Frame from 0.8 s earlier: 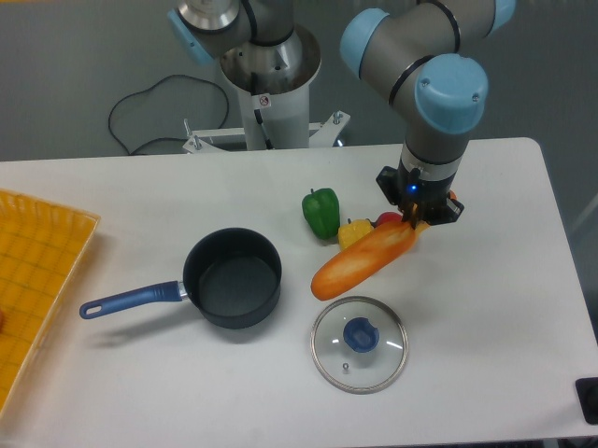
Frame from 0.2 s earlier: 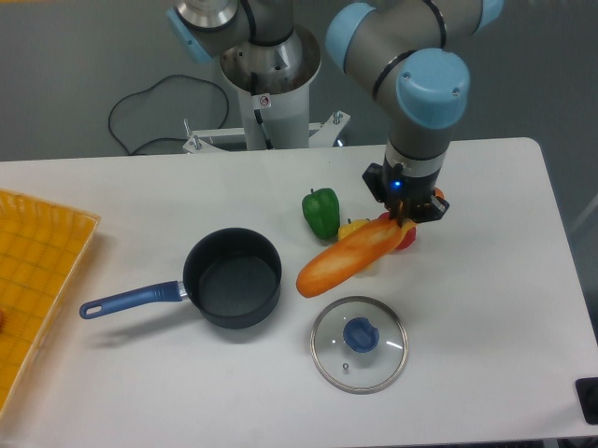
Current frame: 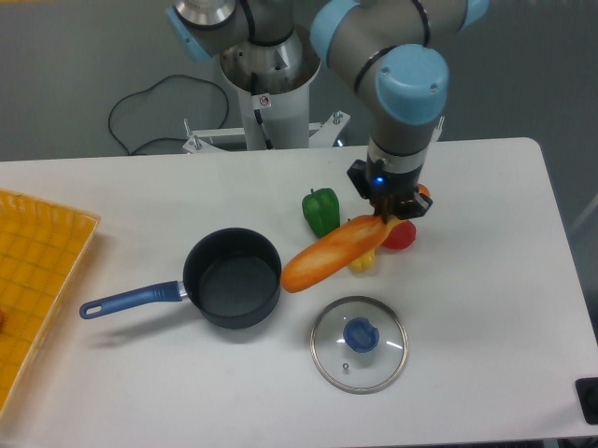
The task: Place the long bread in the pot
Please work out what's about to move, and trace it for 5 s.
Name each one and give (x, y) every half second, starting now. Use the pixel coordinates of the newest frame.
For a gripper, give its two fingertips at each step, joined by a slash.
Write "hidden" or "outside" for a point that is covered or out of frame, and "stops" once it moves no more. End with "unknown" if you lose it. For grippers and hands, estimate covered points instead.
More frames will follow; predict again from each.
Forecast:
long orange bread loaf: (353, 237) (322, 225) (304, 220) (291, 222) (285, 240) (275, 247) (263, 250) (261, 255) stops
gripper: (383, 218)/(383, 218) (352, 205)/(352, 205) (325, 196)/(325, 196) (314, 202)/(314, 202) (312, 221)/(312, 221) (298, 228)/(296, 227) (287, 234)/(279, 229) (289, 242)/(261, 226) (295, 246)/(254, 222) (303, 255)/(261, 231) (340, 262)/(291, 242)

